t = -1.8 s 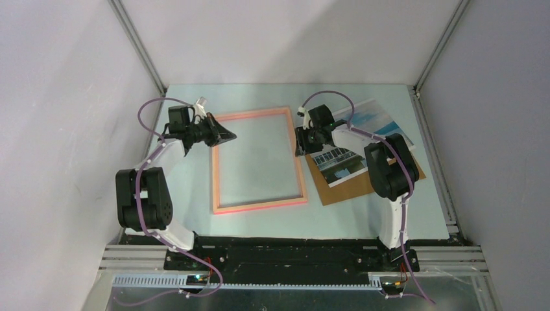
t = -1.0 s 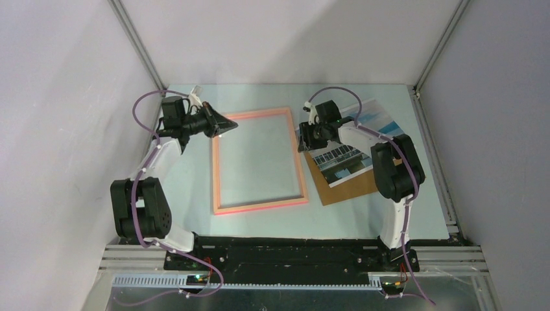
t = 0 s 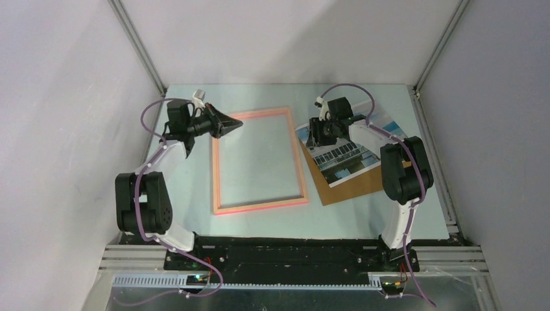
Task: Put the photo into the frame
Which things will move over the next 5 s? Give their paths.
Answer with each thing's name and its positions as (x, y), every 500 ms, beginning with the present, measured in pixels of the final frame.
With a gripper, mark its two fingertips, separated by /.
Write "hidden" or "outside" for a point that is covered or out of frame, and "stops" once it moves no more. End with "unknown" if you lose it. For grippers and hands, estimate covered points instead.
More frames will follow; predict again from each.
robot's left gripper: (242, 122)/(242, 122) (243, 131)/(243, 131) (240, 142)/(240, 142) (237, 145)/(237, 145) stops
robot's right gripper: (307, 146)/(316, 145) (307, 147)/(316, 146) (302, 149)/(310, 147) (296, 150)/(304, 149) (294, 149)/(303, 149) (294, 151)/(301, 150) (292, 152)/(299, 151) (292, 150)/(299, 150) (294, 148)/(300, 149) stops

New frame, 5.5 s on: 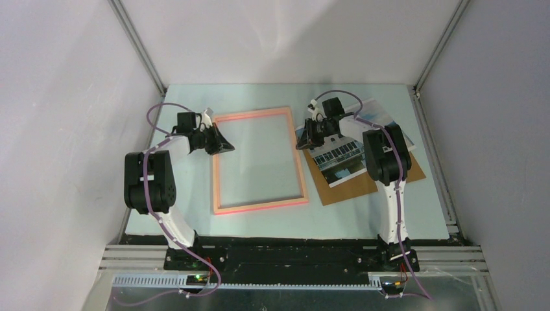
robot's left gripper: (233, 148)/(233, 148) (233, 148)/(233, 148) (233, 148)/(233, 148) (234, 150)/(234, 150) (234, 150)/(234, 150) (234, 151)/(234, 151) (234, 151)/(234, 151) (234, 153)/(234, 153) (234, 153)/(234, 153) (232, 155)/(234, 153) (229, 159)/(236, 155)

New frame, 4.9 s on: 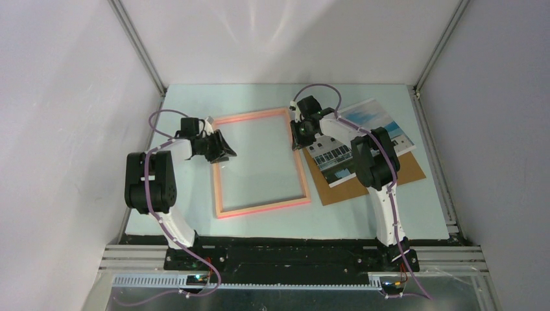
robot's left gripper: (229, 158)/(236, 154) (226, 163)/(238, 157) (220, 160)/(235, 154) (213, 158)/(229, 152) (208, 158)/(225, 153) (210, 158)/(223, 155) (214, 160)/(218, 159) (213, 161)/(217, 160) stops
robot's right gripper: (294, 149)/(297, 149) (293, 149)/(296, 149) (293, 149)/(296, 149) (293, 149)/(296, 149) (293, 149)/(296, 149) (293, 154)/(299, 153) (293, 160)/(301, 158) (294, 165)/(302, 163) (294, 167)/(302, 165) (294, 171)/(301, 169) (292, 172)/(300, 170)

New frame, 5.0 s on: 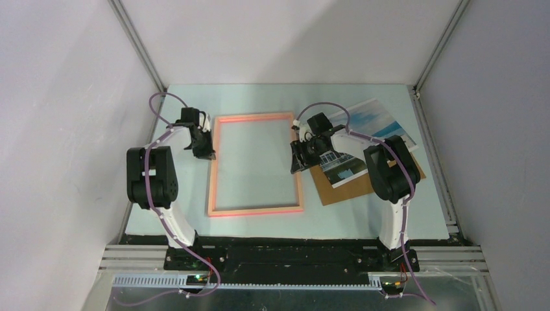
robot's left gripper: (213, 158)/(214, 158) (203, 156)/(217, 153) (229, 141)/(249, 141) (288, 140)/(305, 142) (312, 146)/(330, 145) (311, 153)/(329, 151) stops
robot's right gripper: (292, 172)/(300, 170) (300, 154)/(313, 148) (351, 134)/(371, 134) (392, 129)/(413, 134) (402, 129)/(422, 134) (400, 133)/(419, 137) (397, 132)/(416, 136) (391, 134)/(406, 138) (395, 138)/(406, 144) (396, 137)/(407, 143) (390, 135)/(403, 139)

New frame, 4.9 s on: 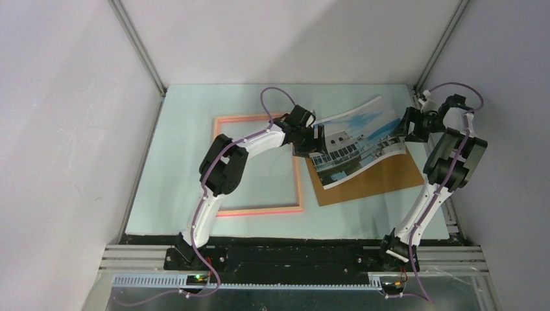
photo of a building: (354, 141) (355, 141) (355, 141) (356, 142) (357, 143) (358, 144) (358, 144) (358, 144) (363, 148) (364, 149) (369, 145)
robot's right gripper: (391, 134)/(404, 139) (390, 138)/(402, 143) (394, 137)/(402, 142) (396, 138)/(404, 144) (399, 140)/(406, 146) (400, 140)/(407, 147) (400, 140)/(406, 147) (402, 140)/(406, 148) (403, 140)/(407, 148) (402, 144)/(405, 151) (405, 147)/(405, 147)

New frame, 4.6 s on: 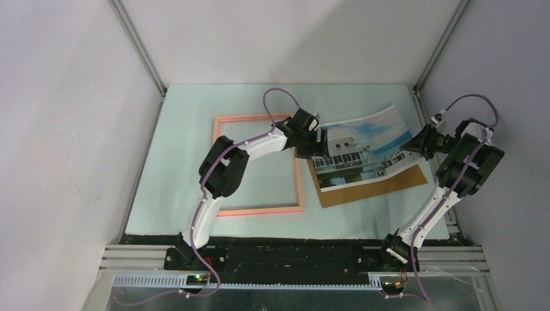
photo of a building: (364, 149) (370, 143) (375, 135) (372, 120) (382, 118) (384, 118) (386, 118) (373, 125) (341, 112) (281, 137) (268, 162)
robot's left gripper: (311, 158)/(329, 158) (307, 157)/(326, 158) (314, 123)/(335, 133) (347, 128)/(363, 153) (361, 127)/(376, 153) (363, 130)/(370, 141) (371, 132)/(371, 132) (363, 122)/(363, 122) (318, 101)/(318, 101) (261, 124)/(261, 124) (238, 142)/(238, 142)
robot's right gripper: (401, 147)/(404, 152) (408, 142)/(408, 142) (409, 127)/(409, 127) (397, 108)/(397, 108) (398, 100)/(398, 100) (401, 103)/(401, 103) (402, 105)/(402, 105) (413, 95)/(415, 110) (428, 94)/(430, 108) (422, 98)/(425, 112) (400, 105)/(406, 119)

